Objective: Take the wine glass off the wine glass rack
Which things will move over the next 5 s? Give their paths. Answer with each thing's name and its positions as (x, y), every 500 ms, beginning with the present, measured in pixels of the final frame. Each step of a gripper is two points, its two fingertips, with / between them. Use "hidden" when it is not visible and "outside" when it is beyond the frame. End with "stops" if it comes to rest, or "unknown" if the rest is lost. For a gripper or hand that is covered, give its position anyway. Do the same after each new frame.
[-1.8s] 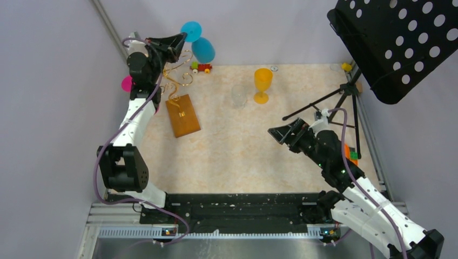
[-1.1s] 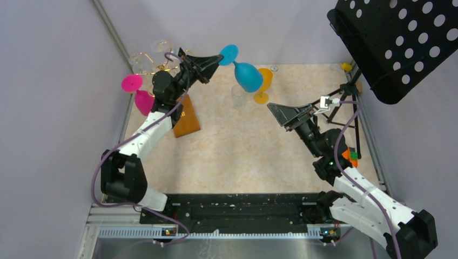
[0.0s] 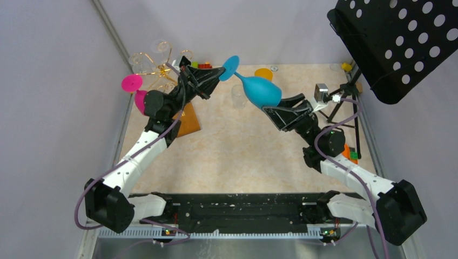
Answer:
blue wine glass: (255, 87) (259, 89) (263, 92) (267, 96) (274, 112) (273, 115) (269, 111) (266, 110) stops
robot's left gripper: (224, 68)/(224, 68) (225, 70)/(225, 70) (222, 83)/(214, 72) (203, 101)/(208, 93) (189, 106)/(201, 102) (181, 108)/(196, 105) (183, 108)/(198, 104) (176, 98)/(192, 93) (163, 73)/(181, 64) (133, 59)/(149, 45) (111, 94)/(122, 77)
robot's right gripper: (263, 105)/(262, 99) (265, 105)/(265, 105) (266, 97)/(267, 96) (267, 104)/(267, 104) (267, 115)/(268, 115) (267, 119)/(267, 119) (265, 119)/(270, 117) (263, 106)/(270, 103) (273, 101)/(282, 99) (273, 104)/(281, 103) (272, 107)/(280, 105)

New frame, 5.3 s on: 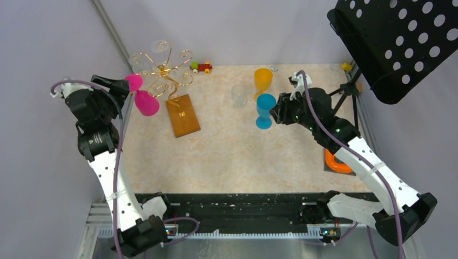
pink wine glass: (141, 96) (141, 96) (141, 96) (140, 95) (137, 96) (129, 92) (129, 89) (134, 83) (140, 84) stops
robot's left gripper: (119, 98)/(126, 81) (125, 100)/(127, 83) (125, 94)/(126, 84) (128, 88)/(128, 86) (127, 85)/(127, 85) (118, 80)/(118, 80) (118, 79)/(118, 79) (121, 75)/(121, 75) (127, 75)/(127, 75) (132, 77)/(132, 77) (131, 85)/(131, 85)

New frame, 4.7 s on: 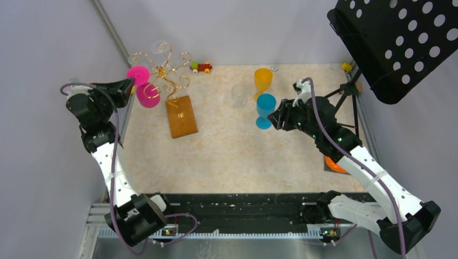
pink wine glass: (145, 87) (141, 82) (138, 77) (171, 75) (222, 80) (244, 85) (252, 89) (252, 93) (250, 98) (249, 102) (246, 116)
robot's left gripper: (132, 78)/(132, 78) (128, 89)/(128, 89) (120, 73)/(120, 73) (148, 67)/(148, 67) (200, 68)/(200, 68) (220, 70)/(220, 70) (219, 70)/(219, 70) (225, 77)/(214, 67) (207, 80)/(204, 71) (156, 86)/(170, 77) (137, 95)/(156, 84)
robot's right gripper: (268, 116)/(277, 114) (266, 117)/(276, 115) (263, 118)/(274, 116) (254, 111)/(267, 108) (257, 105)/(261, 103) (263, 101)/(263, 97) (267, 104)/(266, 102) (268, 105)/(268, 105) (271, 93)/(271, 93) (249, 106)/(250, 106) (240, 119)/(241, 118)

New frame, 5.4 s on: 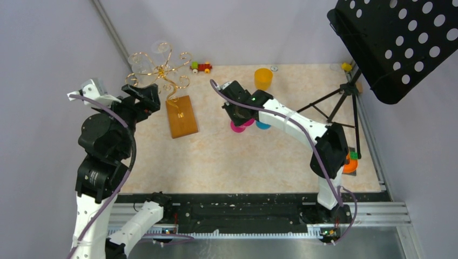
robot's left gripper: (135, 95)/(155, 84) (131, 94)/(152, 84) (130, 95)/(152, 84) (131, 94)/(153, 84) (149, 73)/(165, 60) (122, 70)/(129, 54) (118, 70)/(124, 56) (126, 67)/(128, 56) (130, 62)/(130, 55) (132, 60)/(132, 57) (132, 59)/(132, 58)
robot's right gripper: (236, 123)/(237, 123) (237, 123)/(239, 122) (232, 120)/(238, 116) (231, 104)/(240, 100) (246, 98)/(254, 97) (255, 104)/(263, 103) (253, 116)/(260, 115) (251, 124)/(258, 122) stops

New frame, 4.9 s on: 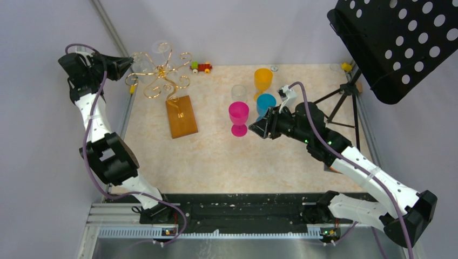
robot's left gripper: (132, 59)/(132, 58) (131, 61)/(131, 57) (130, 61)/(130, 58) (131, 61)/(131, 57) (130, 58)/(130, 58) (130, 56)/(130, 56) (131, 53)/(131, 53) (127, 53)/(127, 53) (131, 50)/(131, 50) (131, 52)/(131, 52) (137, 51)/(137, 51)

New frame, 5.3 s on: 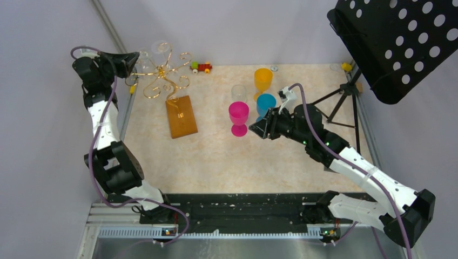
clear wine glass: (145, 62) (145, 64) (135, 67) (119, 78) (119, 96) (141, 109) (164, 112) (186, 105) (206, 93) (218, 90) (230, 86)
robot's left gripper: (138, 53)/(138, 53) (137, 56)/(137, 56) (126, 61)/(126, 61) (105, 67)/(105, 67) (110, 87)/(110, 87) (133, 103)/(133, 103) (162, 104)/(162, 104) (175, 93)/(175, 93) (195, 83)/(195, 83) (205, 77)/(205, 77) (217, 75)/(217, 75)
robot's right gripper: (250, 126)/(256, 125) (250, 126)/(256, 125) (250, 126)/(256, 125) (250, 126)/(256, 125) (248, 127)/(255, 125) (245, 128)/(251, 126) (239, 128)/(248, 126) (238, 121)/(246, 118) (240, 107)/(239, 105) (243, 103)/(234, 102) (241, 95)/(233, 94)

